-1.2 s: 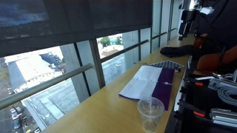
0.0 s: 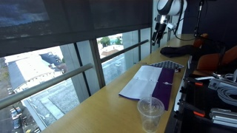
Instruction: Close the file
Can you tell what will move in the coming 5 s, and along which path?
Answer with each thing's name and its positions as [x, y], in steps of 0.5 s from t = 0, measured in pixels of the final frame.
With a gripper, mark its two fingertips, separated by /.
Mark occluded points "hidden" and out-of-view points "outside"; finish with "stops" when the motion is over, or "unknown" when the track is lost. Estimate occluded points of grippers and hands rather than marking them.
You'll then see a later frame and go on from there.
purple file folder with white pages: [150, 85] [150, 85] [150, 85] [150, 85] [150, 85] [150, 85] [149, 85] [150, 79] [159, 68] [158, 59] [157, 62]
gripper: [158, 44]/[154, 45] [153, 52]/[149, 54] [152, 56]/[149, 57] [151, 61]/[148, 62] [150, 64]/[147, 65] [149, 66]/[147, 67] [147, 67]/[147, 67] [145, 60]/[145, 60] [150, 46]/[150, 46] [149, 38]/[149, 38] [146, 42]/[146, 42]

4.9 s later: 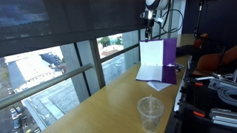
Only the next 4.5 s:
purple file folder with white pages: [157, 62] [155, 63] [153, 64] [152, 65] [152, 68] [153, 74] [153, 78] stops
gripper: [147, 42]/[147, 42] [145, 42]/[145, 42] [141, 44]/[141, 44] [140, 47]/[140, 47] [138, 50]/[138, 52] [140, 47]/[140, 51] [149, 42]/[148, 43] [158, 40]/[154, 41] [160, 39]/[155, 39] [160, 39]/[155, 39]

